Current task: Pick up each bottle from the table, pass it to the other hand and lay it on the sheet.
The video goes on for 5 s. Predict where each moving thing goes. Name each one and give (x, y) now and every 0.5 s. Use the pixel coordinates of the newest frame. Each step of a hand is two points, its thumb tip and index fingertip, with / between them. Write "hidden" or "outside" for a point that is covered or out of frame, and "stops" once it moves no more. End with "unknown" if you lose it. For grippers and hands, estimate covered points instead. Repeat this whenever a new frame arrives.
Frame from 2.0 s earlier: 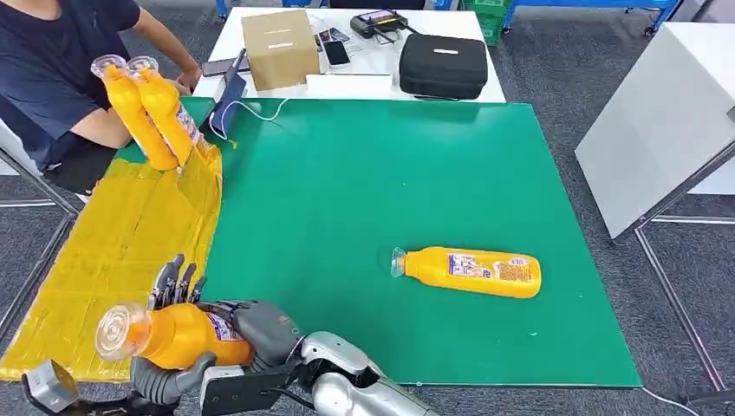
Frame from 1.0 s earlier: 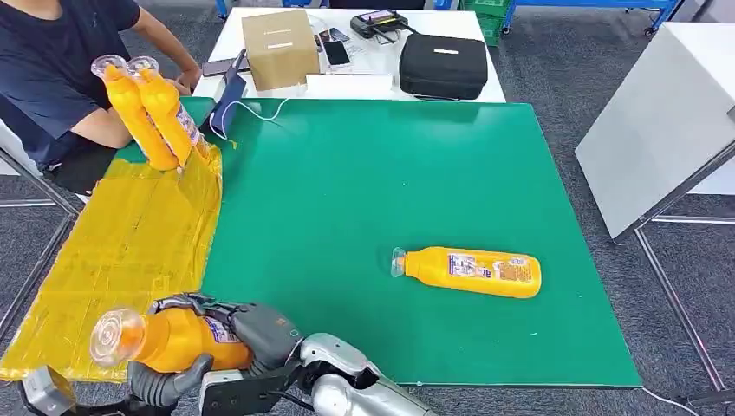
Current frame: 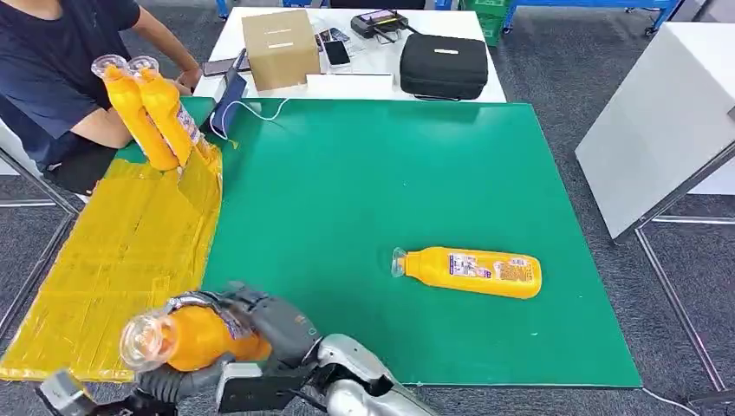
orange juice bottle: (197, 338) (148, 323) (124, 309) (159, 303) (189, 308) (211, 289) (233, 253) (240, 242) (185, 241) (98, 238) (101, 228)
left robot hand: (227, 359)/(202, 294) (186, 333)/(155, 286) (172, 332)/(176, 278) (205, 327)/(213, 277) (218, 335)/(235, 279) (212, 331)/(222, 269) (198, 316)/(188, 250) (141, 320)/(108, 234) (95, 327)/(64, 229) (77, 325)/(62, 223) (72, 314)/(64, 212)
right robot hand: (235, 365)/(218, 292) (291, 336)/(287, 256) (333, 328)/(320, 246) (348, 324)/(330, 242) (348, 323)/(331, 241) (349, 324)/(338, 242) (351, 327)/(350, 243) (389, 316)/(402, 239) (442, 308)/(464, 239) (469, 300)/(487, 236) (477, 283)/(491, 229)
human hand on the left: outside outside outside outside outside outside (99, 76)/(103, 85) (159, 161)/(156, 179) (147, 209)/(136, 240) (59, 204)/(46, 244) (85, 202)/(67, 236)

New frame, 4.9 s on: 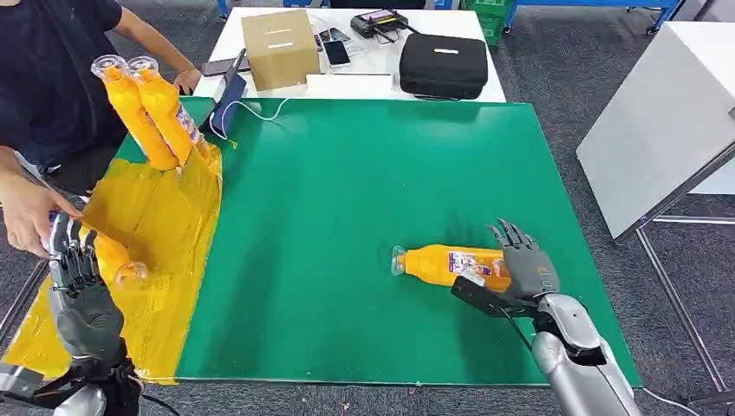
orange juice bottle: (101, 251) (101, 140) (102, 119) stops
orange juice bottle: (467, 268) (479, 270) (472, 260) (382, 207) (295, 244) (257, 273) (228, 295) (205, 324) (204, 327) (208, 325) (207, 318)
left robot hand: (71, 318)/(61, 215) (75, 299)/(75, 201) (81, 293)/(104, 203) (69, 332)/(109, 235) (151, 370)/(160, 244) (205, 366)/(189, 242) (246, 353)/(211, 239) (253, 347)/(230, 261) (254, 348)/(229, 279) (257, 340)/(225, 282) (248, 332)/(225, 274)
right robot hand: (473, 283)/(489, 225) (492, 287)/(499, 245) (489, 284)/(493, 246) (401, 255)/(417, 202) (328, 293)/(337, 227) (294, 320)/(298, 250) (268, 339)/(268, 269) (256, 365)/(240, 289) (255, 369)/(243, 293) (290, 352)/(291, 264) (322, 333)/(324, 240)
human hand on the left: (80, 214)/(55, 251) (101, 154)/(114, 178) (78, 117)/(101, 136) outside outside outside outside outside outside outside outside

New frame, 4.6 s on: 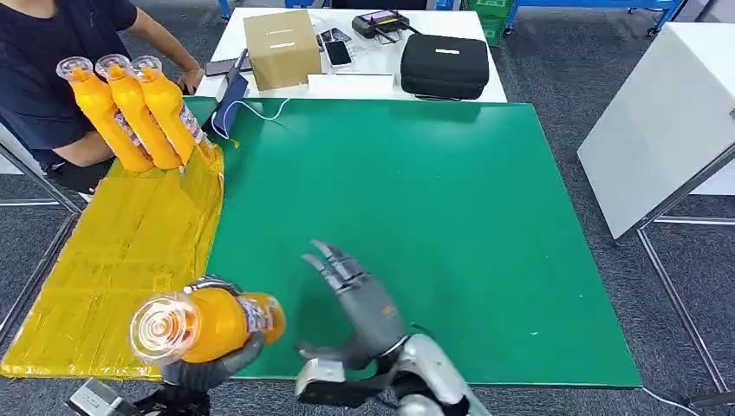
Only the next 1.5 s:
orange juice bottle: (209, 324) (207, 316) (204, 308) (202, 300)
left robot hand: (258, 338)/(224, 282) (246, 331)/(225, 272) (233, 323)/(226, 262) (220, 316)/(227, 253)
right robot hand: (299, 348)/(303, 256) (327, 329)/(329, 236) (356, 311)/(355, 216) (385, 292)/(381, 195)

